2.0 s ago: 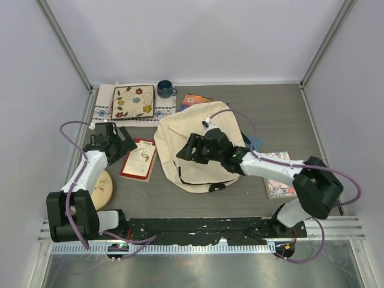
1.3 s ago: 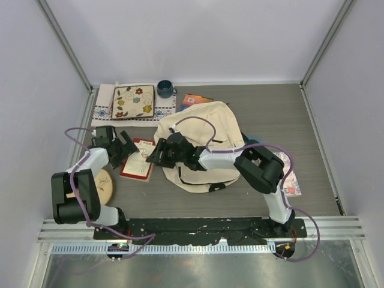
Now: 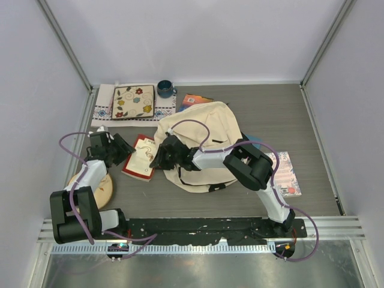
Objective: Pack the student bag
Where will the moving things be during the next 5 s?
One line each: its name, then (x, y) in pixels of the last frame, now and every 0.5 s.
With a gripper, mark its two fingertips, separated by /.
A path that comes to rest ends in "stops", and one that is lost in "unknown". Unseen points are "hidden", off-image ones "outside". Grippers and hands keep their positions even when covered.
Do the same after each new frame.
red and cream book: (142, 158) (138, 160) (133, 150) (136, 135) (144, 134) (153, 133) (150, 130) (148, 128) (153, 127) (160, 125) (199, 122)
robot's left gripper: (128, 156)/(135, 150) (123, 160)/(136, 150) (115, 158)/(131, 146) (116, 145)/(131, 134) (139, 130)/(148, 125) (148, 130)/(150, 129) (147, 129)/(148, 128) (143, 126)/(144, 125) (145, 123)/(145, 122) (153, 125)/(154, 124) (153, 131)/(156, 124)
robot's right gripper: (150, 167)/(153, 168) (150, 167)/(150, 167) (144, 155)/(144, 155) (148, 142)/(148, 142) (159, 142)/(159, 142) (167, 141)/(168, 141) (179, 136)/(188, 136) (173, 151)/(178, 156) (170, 139)/(170, 150) (165, 136)/(165, 142) (170, 140)/(171, 142)

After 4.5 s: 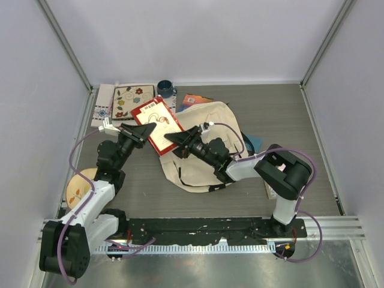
red and cream book: (158, 125) (197, 123) (237, 120) (258, 125) (269, 128) (271, 130) (270, 133) (272, 135) (275, 138) stops
robot's left gripper: (153, 124)/(154, 123) (153, 131)/(155, 125) (159, 145)/(174, 140) (183, 153)/(201, 162) (200, 161)/(215, 177) (206, 171)/(217, 188) (208, 175)/(213, 182) (212, 173)/(212, 173) (216, 175)/(219, 179) (215, 175)/(225, 187) (217, 179)/(222, 186)
robot's right gripper: (165, 136)/(165, 143) (168, 140)/(169, 141) (233, 128)/(234, 130) (266, 138)/(268, 140) (268, 139)/(270, 141) (268, 141)/(270, 143) (266, 143)/(269, 146) (268, 146)/(271, 148) (271, 149)/(274, 151) stops

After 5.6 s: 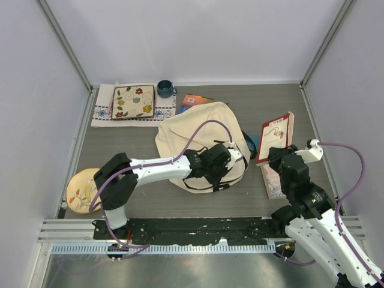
red and cream book: (275, 138) (270, 142) (257, 152) (254, 155) (235, 168) (228, 171) (226, 162) (222, 154) (214, 152) hidden hidden
robot's left gripper: (219, 180)/(219, 180) (209, 148)/(209, 148) (210, 137)/(210, 137) (208, 135)/(209, 135) (209, 132)/(209, 132) (209, 131)/(209, 131) (209, 134)/(210, 134) (216, 139)/(216, 139) (220, 140)/(221, 140) stops
robot's right gripper: (271, 149)/(274, 151) (272, 150)/(275, 152) (256, 162)/(258, 164) (255, 167)/(257, 168) (244, 176)/(246, 177) (236, 181)/(238, 182) (229, 170)/(230, 172) (225, 158)/(226, 160) (217, 155)/(219, 157) (214, 147)/(215, 148) (202, 139)/(204, 140)

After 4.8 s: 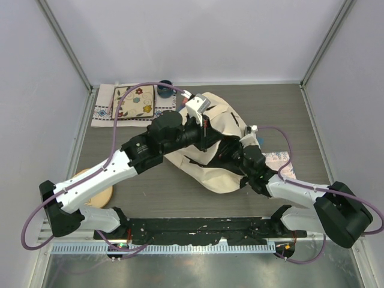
red and cream book: hidden hidden (167, 151) (165, 152) (166, 156) (175, 161) (177, 164) (173, 162) (170, 160) (174, 164) hidden
cream canvas backpack: (206, 143) (186, 139) (171, 157) (167, 158) (165, 160) (171, 162) (173, 164) (171, 163) (171, 164) (176, 169) (172, 169)
robot's left gripper: (223, 136)/(224, 136) (201, 130)/(202, 130) (170, 151)/(170, 151) (172, 159)/(172, 159) (168, 156)/(168, 156) (167, 156)/(167, 156) (168, 157)/(168, 157) (169, 157)/(169, 157) (155, 153)/(155, 153) (158, 155)/(159, 155) (159, 139)/(181, 145)
robot's right gripper: (209, 142)/(210, 143) (176, 132)/(178, 133) (169, 155)/(171, 156) (168, 159)/(170, 161) (170, 158)/(176, 163) (176, 162)/(187, 168) (184, 168)/(196, 172) (186, 170)/(189, 172) (178, 167)/(190, 169) (195, 160)/(209, 161) (227, 132)/(242, 141)

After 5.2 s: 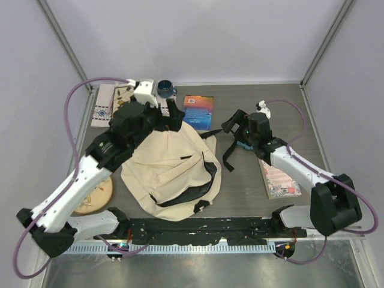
blue and orange book: (197, 113) (197, 113) (197, 113) (197, 113) (198, 112) (199, 112) (199, 110) (201, 110) (212, 105) (211, 100) (204, 134)
robot's left gripper: (162, 110)/(185, 113) (176, 105)/(193, 104) (177, 107)/(193, 104) (183, 115)/(196, 111) (184, 114)/(193, 111) (186, 112)/(192, 110) (187, 112)/(193, 110) (187, 113)/(198, 109) (181, 90)/(195, 88) (172, 116)/(186, 113) (177, 137)/(188, 132)
robot's right gripper: (223, 126)/(239, 135) (211, 115)/(223, 123) (204, 112)/(215, 120) (203, 114)/(211, 120) (207, 114)/(211, 118) (208, 115)/(210, 117) (206, 111)/(209, 114) (208, 112)/(210, 114) (220, 102)/(222, 104) (220, 100)/(221, 101) (214, 132)/(214, 134)

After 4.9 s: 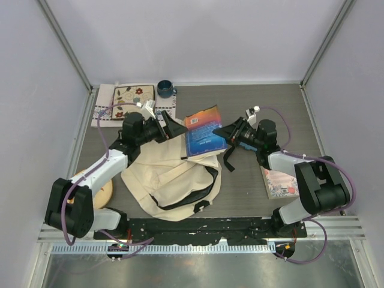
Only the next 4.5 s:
blue and orange book: (205, 133) (203, 137) (203, 138) (199, 130) (197, 109) (200, 106) (199, 104) (197, 102) (195, 102) (193, 103)
robot's left gripper: (176, 134)/(187, 129) (185, 141)/(196, 136) (193, 136)/(195, 134) (191, 126)/(194, 125) (187, 103)/(190, 101) (191, 102)/(193, 100) (191, 99)/(193, 97) (189, 98)/(191, 96) (184, 102)/(186, 100) (183, 103)/(184, 101)
robot's right gripper: (214, 131)/(215, 133) (212, 136)/(212, 138) (212, 140)/(212, 143) (223, 129)/(231, 135) (209, 141)/(214, 149) (204, 130)/(203, 140) (206, 125)/(203, 136) (204, 118)/(201, 127) stops

